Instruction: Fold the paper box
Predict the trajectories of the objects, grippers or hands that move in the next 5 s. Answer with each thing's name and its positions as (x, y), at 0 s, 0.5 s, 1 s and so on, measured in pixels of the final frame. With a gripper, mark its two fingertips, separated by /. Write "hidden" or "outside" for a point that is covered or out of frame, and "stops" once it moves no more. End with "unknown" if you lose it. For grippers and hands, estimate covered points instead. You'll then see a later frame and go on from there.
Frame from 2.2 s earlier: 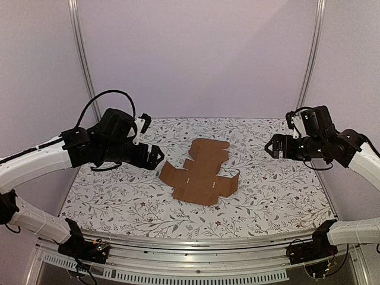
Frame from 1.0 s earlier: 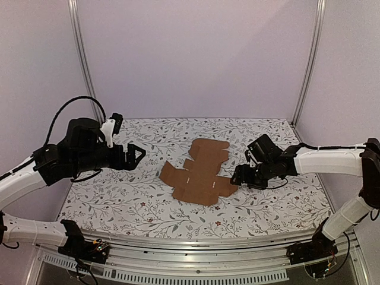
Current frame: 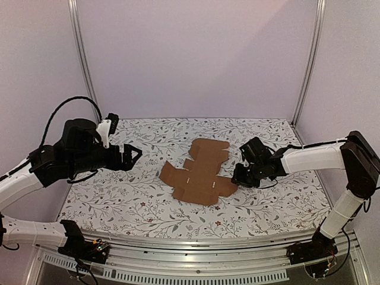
brown cardboard box blank: (201, 175) (197, 178) (196, 181) (195, 187) (194, 200) (198, 199) (196, 202) stops
robot's left gripper: (120, 150)/(141, 153) (118, 152)/(140, 155) (117, 145)/(139, 148) (117, 145)/(139, 149) (119, 147)/(140, 151) (120, 148)/(141, 153) (121, 151)/(143, 155) (126, 154)/(147, 159) (145, 156)/(166, 164) (174, 154)/(194, 164) (194, 157)/(207, 166)
robot's right gripper: (232, 180)/(237, 182) (233, 182)/(233, 182) (231, 169)/(231, 169) (222, 161)/(222, 161) (213, 163)/(213, 163) (207, 167)/(207, 167) (202, 172)/(201, 169) (209, 164)/(208, 152) (236, 142)/(249, 126) (252, 148)/(271, 145) (249, 163)/(266, 165)

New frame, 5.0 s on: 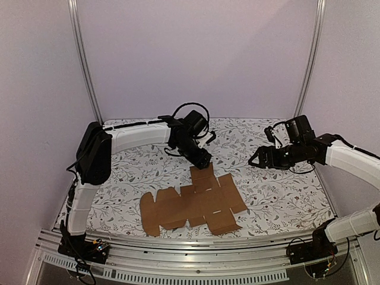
brown cardboard box blank: (194, 203) (194, 203) (204, 201) (208, 200) (207, 197) (208, 195) (210, 194) (208, 194) (208, 193) (209, 193) (207, 198)
robot's left gripper: (195, 158)/(207, 166) (196, 163)/(203, 169) (197, 167)/(199, 168) (195, 168)/(195, 168) (192, 165)/(192, 165) (190, 166)/(190, 166) (190, 163)/(190, 163) (189, 163)/(189, 163) (188, 162)/(188, 162) (182, 154)/(188, 159) (189, 147)/(189, 147)
robot's right gripper: (249, 162)/(265, 164) (248, 163)/(263, 166) (245, 166)/(260, 168) (244, 158)/(259, 159) (242, 151)/(256, 149) (237, 158)/(248, 156) (234, 161)/(240, 160) (235, 165)/(238, 165) (236, 164)/(236, 164) (235, 164)/(235, 164) (228, 168)/(228, 168)

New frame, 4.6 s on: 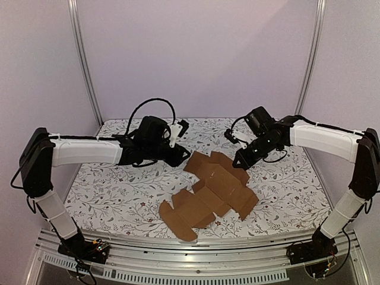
brown cardboard box blank: (209, 194) (207, 199) (201, 192) (196, 192) (193, 191) (194, 192) (194, 195) (193, 196) (194, 198) (195, 199) (200, 198)
robot's left gripper: (182, 151)/(189, 155) (191, 146)/(191, 146) (195, 152)/(195, 152) (199, 158)/(199, 158) (205, 159)/(205, 159) (194, 161)/(194, 161) (182, 168)/(182, 168) (184, 179)/(184, 179) (188, 188)/(188, 188) (192, 195)/(192, 195) (189, 181)/(189, 181)
robot's right gripper: (234, 166)/(234, 166) (226, 166)/(226, 166) (219, 161)/(219, 161) (215, 164)/(215, 164) (215, 165)/(215, 165) (217, 164)/(217, 164) (220, 169)/(220, 169) (221, 171)/(221, 171) (222, 170)/(222, 170) (224, 174)/(224, 174) (226, 175)/(227, 175)

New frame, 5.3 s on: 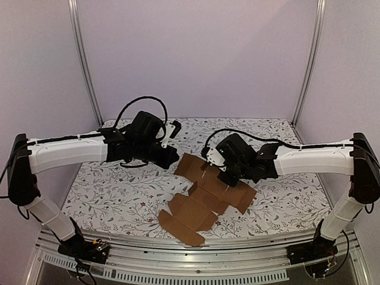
brown cardboard box blank: (205, 197) (208, 200) (208, 204) (208, 201) (207, 199) (207, 198) (208, 199) (208, 201) (209, 202) stops
robot's left gripper: (177, 158)/(178, 158) (165, 158)/(165, 158) (164, 158)/(165, 158) (174, 170)/(174, 170) (180, 171)/(180, 171) (185, 179)/(186, 180) (187, 184)/(189, 185) (190, 185)/(193, 187) (192, 185)/(197, 188) (193, 184)/(198, 187) (192, 189)/(197, 193)
robot's right gripper: (223, 169)/(223, 169) (218, 168)/(218, 168) (214, 174)/(214, 173) (210, 171)/(210, 171) (210, 168)/(210, 168) (211, 170)/(211, 170) (211, 171)/(211, 171) (211, 174)/(211, 174) (212, 176)/(212, 176) (211, 179)/(211, 179) (209, 183)/(209, 183)

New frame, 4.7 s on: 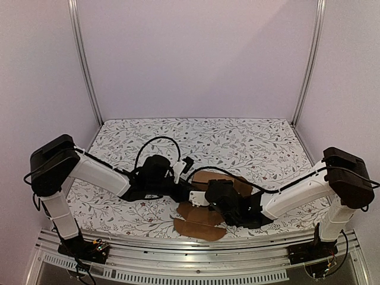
robot's left gripper: (193, 187)/(198, 191) (193, 189)/(196, 191) (194, 189)/(194, 189) (199, 184)/(199, 184) (201, 184)/(201, 184) (206, 188)/(206, 188) (207, 188)/(207, 189) (206, 188)/(207, 191) (208, 186)/(211, 190) (212, 186)/(215, 189) (211, 191)/(214, 194)
robot's right gripper: (210, 182)/(210, 182) (209, 183)/(209, 183) (205, 187)/(206, 182) (202, 191)/(210, 171) (218, 171)/(232, 154) (221, 168)/(221, 168) (213, 170)/(213, 170) (210, 174)/(210, 174) (210, 175)/(210, 175) stops

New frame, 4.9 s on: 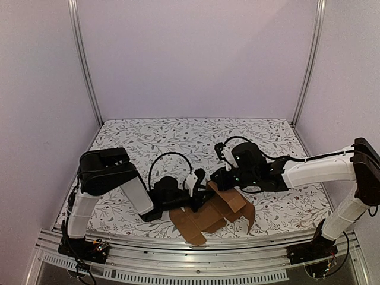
brown cardboard box blank: (211, 211) (211, 211) (210, 212) (209, 213) (209, 213) (209, 214) (209, 209) (208, 199) (205, 202) stops
robot's left gripper: (212, 189)/(215, 193) (214, 188)/(217, 192) (219, 183)/(221, 185) (220, 184)/(221, 184) (216, 185)/(219, 189) (220, 187)/(220, 187) (216, 180)/(216, 180) (204, 169)/(205, 169) (195, 177)/(195, 177) stops
robot's right gripper: (212, 177)/(212, 177) (212, 177)/(212, 177) (212, 177)/(212, 177) (212, 177)/(212, 177) (212, 177)/(212, 177) (213, 178)/(213, 178) (217, 173)/(218, 173) (229, 172)/(232, 172) (232, 176)/(232, 176) (227, 181)/(227, 181) (220, 179)/(220, 179)

